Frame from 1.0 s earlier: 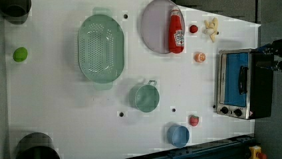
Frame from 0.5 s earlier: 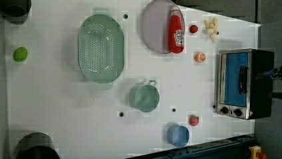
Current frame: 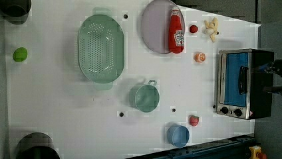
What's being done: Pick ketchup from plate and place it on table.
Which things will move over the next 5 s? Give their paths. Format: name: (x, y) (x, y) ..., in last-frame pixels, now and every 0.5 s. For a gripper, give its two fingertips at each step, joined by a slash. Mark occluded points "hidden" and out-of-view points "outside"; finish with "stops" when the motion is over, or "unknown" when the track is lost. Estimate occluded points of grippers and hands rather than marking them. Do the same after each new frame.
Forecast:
red ketchup bottle: (176, 32) (176, 32) (176, 32) (176, 32) (176, 31) (175, 28) (173, 24) (186, 25) (215, 28) (242, 32) (216, 58)
black robot gripper: (253, 69)/(263, 89) (224, 59)/(236, 75) (202, 55)/(216, 66) (191, 48)/(205, 55) (181, 42)/(195, 47) (174, 37)/(185, 41) (167, 32)/(176, 36) (180, 34)/(188, 36) (209, 36)/(216, 39) (235, 40)/(243, 43) (211, 65)/(218, 68)

